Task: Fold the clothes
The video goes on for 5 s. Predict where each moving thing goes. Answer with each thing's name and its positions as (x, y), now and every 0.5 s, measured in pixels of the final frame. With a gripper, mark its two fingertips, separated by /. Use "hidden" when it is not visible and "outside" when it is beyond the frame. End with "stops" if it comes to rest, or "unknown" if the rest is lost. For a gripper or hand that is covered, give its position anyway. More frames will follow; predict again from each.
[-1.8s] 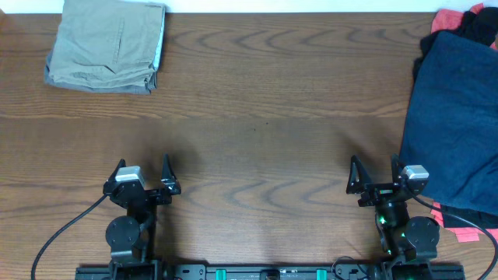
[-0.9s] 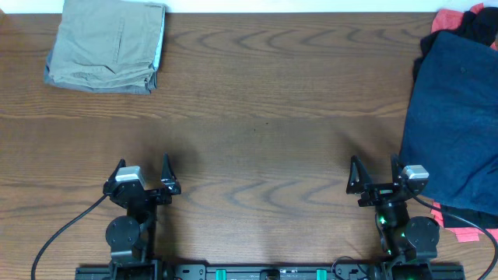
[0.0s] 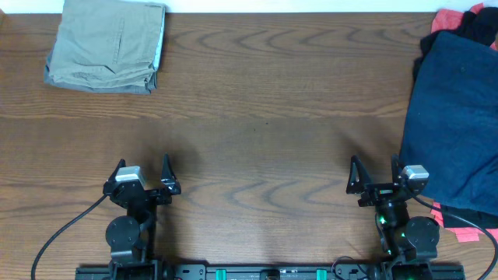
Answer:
robot's right gripper: (355, 157)/(392, 156) (353, 157)/(386, 156) (331, 175)/(338, 169) (361, 147)/(380, 138) (384, 53)/(430, 65) (402, 44)/(446, 49) (425, 70)/(458, 72) (417, 87)/(438, 87) (428, 87)/(428, 87) (454, 63)/(454, 63) (475, 47)/(475, 47)

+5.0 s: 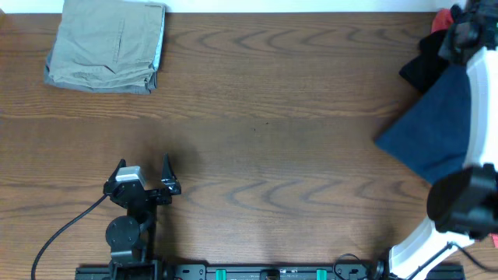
navy blue shorts: (447, 124) (412, 97) (343, 122) (274, 147) (261, 152) stops
robot's left gripper: (127, 161)/(166, 156) (127, 161)/(166, 156) (127, 161)/(166, 156) (127, 161)/(166, 156) (127, 161)/(166, 156) (127, 161)/(166, 156) (136, 160)/(173, 156) (173, 165)/(200, 167) (152, 166)/(188, 156) (150, 147)/(184, 133) (113, 164)/(138, 136)
robot's right gripper: (475, 47)/(475, 47) (374, 19)/(374, 19) (205, 99)/(223, 86) (247, 85)/(288, 67) (286, 77)/(332, 66) (364, 90)/(410, 100) (370, 92)/(415, 104) (364, 96)/(409, 108) (358, 97)/(402, 106) (353, 106)/(396, 114) (344, 116)/(384, 124)

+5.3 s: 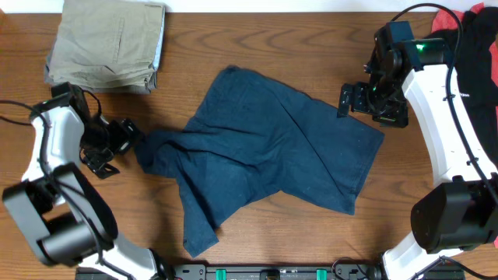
navy blue shorts: (261, 152) (261, 152) (261, 152) (259, 152) (256, 152) (251, 152) (251, 152) (251, 152) (251, 151) (253, 148) (255, 145)
robot's left gripper: (121, 171)/(146, 144) (122, 173)/(150, 154) (122, 175)/(149, 158) (141, 169)/(142, 168) (134, 154)/(134, 154) (130, 147)/(131, 147) stops
robot's right gripper: (339, 114)/(378, 123) (338, 113)/(377, 122) (338, 113)/(377, 122) (338, 113)/(377, 122) (324, 118)/(361, 123) (237, 153)/(262, 136) (182, 211)/(208, 187) (180, 226)/(207, 204) (195, 215)/(200, 211) (196, 216)/(196, 216) (241, 174)/(241, 174)

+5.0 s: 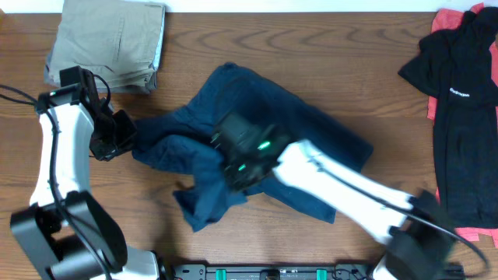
navy blue shorts: (255, 145) (247, 144) (224, 149) (217, 153) (216, 153) (216, 153) (216, 153) (217, 153) (217, 152) (218, 152) (221, 150)
robot's left gripper: (132, 146)/(133, 146) (126, 146)/(127, 145) (112, 154)/(122, 145) (107, 163)/(140, 136) (118, 137)/(147, 117) (146, 113)/(176, 104) (148, 109)/(175, 102) (161, 108)/(163, 108) stops
robot's right gripper: (236, 178)/(236, 178) (298, 154)/(298, 154) (337, 146)/(349, 146) (304, 146)/(345, 148) (294, 139)/(333, 142) (290, 143)/(328, 145) (290, 142)/(328, 144) (307, 128)/(343, 134) (301, 137)/(333, 143) (305, 139)/(327, 144) (315, 141)/(315, 141)

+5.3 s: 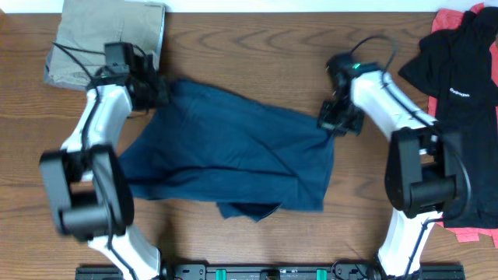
navy blue shorts: (223, 149) (257, 107) (279, 105) (279, 131) (280, 116) (268, 123) (267, 125) stops
robot's left gripper: (165, 90)/(166, 90) (157, 54)/(158, 54) (149, 60)/(150, 60) (119, 102)/(121, 102) (148, 57)/(149, 57) (138, 80)/(174, 72) (130, 107)/(169, 98) (144, 129)/(180, 119) (157, 139)/(188, 130) (159, 136)/(186, 128) (172, 140)/(172, 140)
robot's right gripper: (334, 131)/(334, 131) (375, 76)/(375, 76) (417, 69)/(417, 69) (453, 90)/(453, 90) (420, 44)/(420, 44) (339, 44)/(376, 56) (346, 79)/(387, 92) (327, 110)/(374, 114) (308, 132)/(358, 135) (307, 135)/(355, 139) (306, 143)/(353, 147)

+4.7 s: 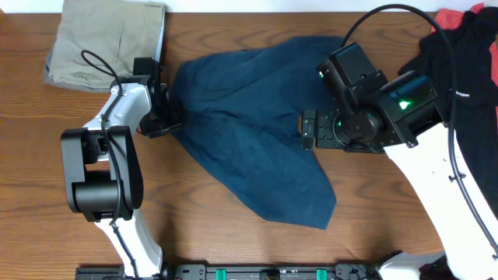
navy blue shorts: (267, 126) (263, 128) (262, 128) (262, 128) (261, 127) (259, 123) (256, 125) (251, 134) (247, 140) stops
robot's left gripper: (168, 131)/(176, 129) (171, 146)/(172, 145) (171, 146)/(171, 146) (171, 146)/(171, 146) (170, 148)/(171, 147) (165, 157)/(165, 157) (158, 180)/(162, 179) (154, 183)/(166, 179) (147, 191)/(182, 179) (158, 192)/(184, 182) (163, 188)/(177, 181)
robot's right gripper: (306, 136)/(354, 139) (311, 166)/(356, 171) (322, 184)/(361, 196) (321, 181)/(351, 196) (326, 190)/(326, 190) (359, 130)/(360, 131) (350, 128)/(388, 143) (329, 173)/(367, 184) (325, 184)/(362, 194) (314, 189)/(347, 199) (319, 201)/(350, 212)

